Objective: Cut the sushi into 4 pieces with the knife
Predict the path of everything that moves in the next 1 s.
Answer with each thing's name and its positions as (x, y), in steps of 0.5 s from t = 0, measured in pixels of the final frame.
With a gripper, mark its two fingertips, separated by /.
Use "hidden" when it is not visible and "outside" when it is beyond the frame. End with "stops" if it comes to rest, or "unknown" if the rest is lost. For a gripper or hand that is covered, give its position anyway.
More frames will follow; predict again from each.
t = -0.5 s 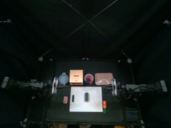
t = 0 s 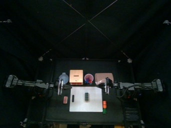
right gripper: (96, 86)/(96, 86) (91, 85)/(91, 86) (87, 84)/(87, 85)

